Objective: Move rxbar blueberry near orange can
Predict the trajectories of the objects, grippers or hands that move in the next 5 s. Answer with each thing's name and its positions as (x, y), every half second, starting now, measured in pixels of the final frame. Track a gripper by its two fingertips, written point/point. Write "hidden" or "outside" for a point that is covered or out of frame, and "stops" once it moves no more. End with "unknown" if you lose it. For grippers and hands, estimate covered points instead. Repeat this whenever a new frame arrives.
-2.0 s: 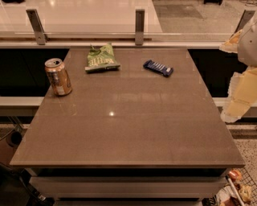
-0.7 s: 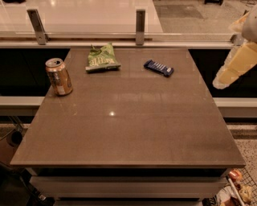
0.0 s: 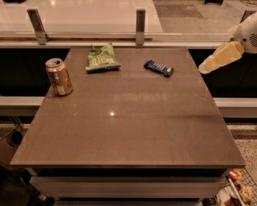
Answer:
robot gripper: (201, 70)/(228, 31) (193, 70)/(221, 37) (185, 70)/(212, 42) (177, 71)/(201, 47) (168, 72)/(191, 52) (163, 74)/(185, 53) (159, 76)/(178, 54) (155, 76)/(175, 55) (149, 77)/(173, 58) (148, 76)/(171, 59) (149, 73)/(167, 59)

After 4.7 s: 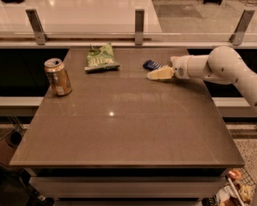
blue snack bar: (158, 68) (158, 68) (158, 67) (158, 66) (157, 64) (153, 63) (148, 62) (139, 68) (127, 75) (117, 77) (106, 80)
robot gripper: (148, 76)/(170, 59) (150, 72)/(165, 60) (151, 69)/(162, 60) (151, 67)/(160, 59) (152, 65)/(158, 59) (148, 64)/(154, 57) (143, 62)/(150, 55) (134, 69)/(140, 61) (122, 76)/(128, 68) (112, 79)/(117, 71) (102, 82)/(107, 73)

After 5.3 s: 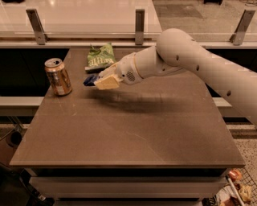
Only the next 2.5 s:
blue snack bar: (99, 81) (90, 85) (80, 88) (80, 88) (80, 93) (81, 97)
robot gripper: (95, 84)/(100, 75) (85, 87)/(89, 78) (75, 90)/(79, 81) (74, 90)/(79, 81) (72, 94)/(77, 82) (71, 97)/(76, 83)

